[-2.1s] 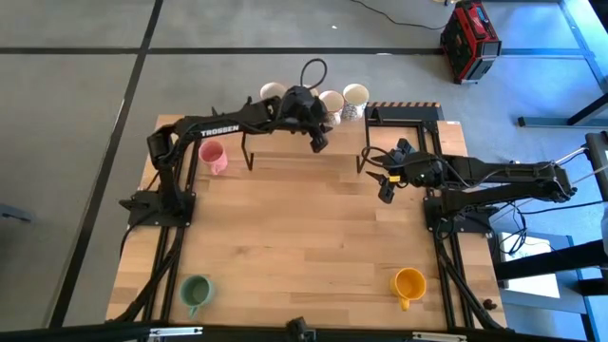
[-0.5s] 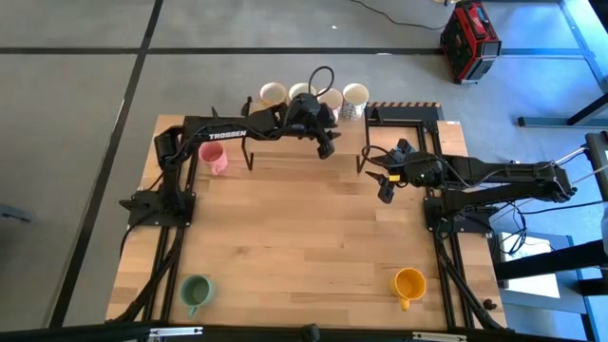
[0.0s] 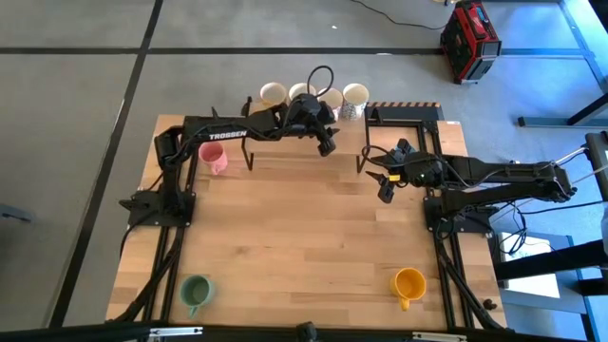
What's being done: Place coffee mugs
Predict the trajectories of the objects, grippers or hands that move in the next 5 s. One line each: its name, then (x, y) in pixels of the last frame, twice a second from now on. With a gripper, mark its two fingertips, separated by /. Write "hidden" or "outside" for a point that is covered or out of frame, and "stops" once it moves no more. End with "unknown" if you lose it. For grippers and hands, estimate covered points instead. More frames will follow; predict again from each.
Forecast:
robot's left gripper: (336, 122)/(339, 130) (338, 124)/(341, 131) (335, 121)/(339, 128) (341, 126)/(344, 134) (323, 142)/(325, 151) (283, 154)/(284, 164) (269, 164)/(271, 173) stops
robot's right gripper: (366, 171)/(371, 160) (366, 172)/(371, 160) (366, 172)/(371, 160) (366, 174)/(370, 162) (365, 178)/(369, 166) (373, 167)/(380, 156) (401, 161)/(410, 153) (401, 168)/(408, 159) (401, 169)/(403, 162) (399, 167)/(399, 165) (400, 168)/(400, 168)

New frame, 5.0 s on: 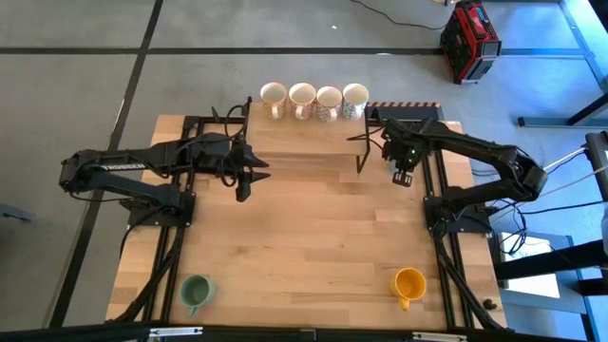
blue mug: (403, 160) (398, 171) (384, 157) (363, 146) hidden hidden hidden (354, 135) stops
robot's left gripper: (269, 166)/(271, 175) (269, 166)/(271, 175) (269, 161)/(270, 170) (269, 162)/(270, 171) (269, 161)/(270, 170) (269, 161)/(270, 170) (269, 161)/(271, 170) (269, 161)/(271, 170) (269, 161)/(271, 170) (269, 158)/(271, 167) (241, 158)/(244, 167)
robot's right gripper: (400, 168)/(400, 168) (400, 182)/(400, 182) (389, 168)/(389, 168) (367, 155)/(367, 155) (363, 153)/(363, 153) (360, 148)/(360, 148) (361, 146)/(361, 145) (360, 143)/(359, 135) (363, 143)/(363, 134) (367, 145)/(369, 136) (367, 163)/(368, 153)

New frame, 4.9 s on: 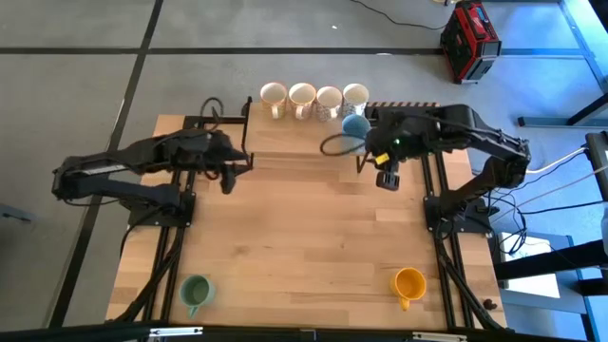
pink mug: hidden (214, 157) (214, 157) (214, 157) (214, 158) (220, 169) (239, 192) (252, 207) hidden hidden hidden
robot's left gripper: (250, 157)/(254, 167) (217, 163)/(224, 171) (217, 159)/(223, 167) (217, 157)/(224, 164) (218, 168)/(222, 172) (220, 177)/(220, 178) (239, 196)/(239, 196) (267, 219)/(268, 220) (279, 231)/(280, 233) (280, 230)/(282, 236) (277, 227)/(282, 233)
robot's right gripper: (367, 160)/(369, 150) (364, 164)/(366, 154) (364, 170)/(366, 160) (365, 173)/(366, 163) (365, 174)/(367, 164) (367, 188)/(368, 177) (376, 213)/(377, 203) (374, 242)/(374, 232) (382, 245)/(384, 235) stops

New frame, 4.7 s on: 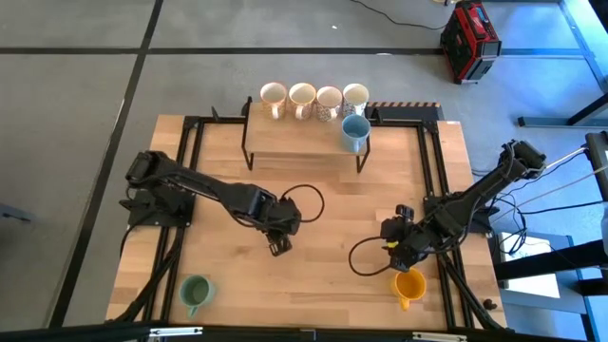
pink mug: hidden hidden hidden (275, 219) (275, 219) (275, 217) (274, 216) (274, 222) (271, 226) (282, 219) (306, 219)
robot's left gripper: (279, 226)/(282, 233) (274, 234)/(280, 240) (272, 234)/(281, 242) (274, 238)/(282, 246) (274, 239)/(283, 247) (279, 232)/(288, 239) (283, 229)/(286, 231) (280, 241)/(282, 243) (283, 243)/(284, 245) (294, 235)/(295, 237) (320, 238)/(321, 240)

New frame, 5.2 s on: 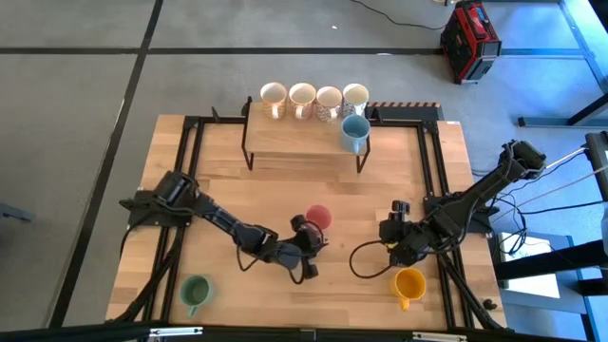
pink mug: (318, 220) (320, 223) (321, 224) (320, 225) (319, 224) (317, 216) (317, 187) (318, 159) (324, 136) stops
robot's left gripper: (328, 241)/(329, 243) (329, 244)/(330, 247) (317, 244)/(319, 251) (309, 238)/(312, 245) (308, 233)/(313, 239) (308, 232)/(309, 234) (304, 199)/(305, 200) (307, 166)/(309, 168) (319, 150)/(322, 151) (319, 145)/(321, 145) (321, 145)/(323, 146)
robot's right gripper: (379, 242)/(380, 227) (378, 243)/(380, 228) (378, 243)/(380, 229) (377, 241)/(379, 227) (374, 240)/(377, 226) (375, 240)/(377, 226) (376, 210)/(381, 196) (404, 165)/(409, 150) (416, 161)/(421, 145) stops

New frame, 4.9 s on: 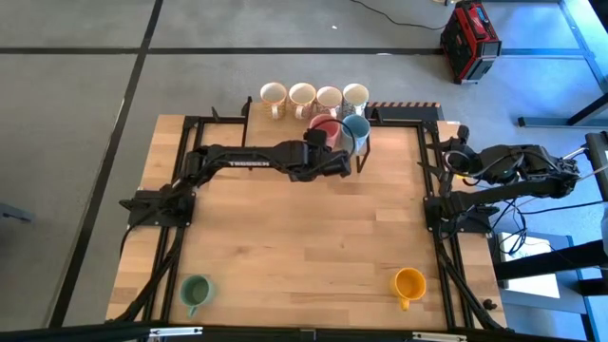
robot's left gripper: (321, 145)/(323, 146) (322, 144)/(325, 145) (323, 145)/(328, 146) (323, 146)/(331, 148) (324, 144)/(332, 147) (324, 142)/(332, 146) (321, 171)/(326, 179) (288, 200)/(290, 210) (257, 209)/(258, 219) (220, 250)/(222, 259) (197, 271)/(197, 280)
robot's right gripper: (416, 163)/(421, 148) (417, 164)/(422, 148) (417, 164)/(422, 149) (416, 165)/(421, 150) (416, 165)/(421, 150) (416, 165)/(421, 150) (416, 166)/(421, 150) (401, 177)/(404, 162) (366, 194)/(368, 180) (357, 202)/(359, 188) (356, 202)/(358, 188)

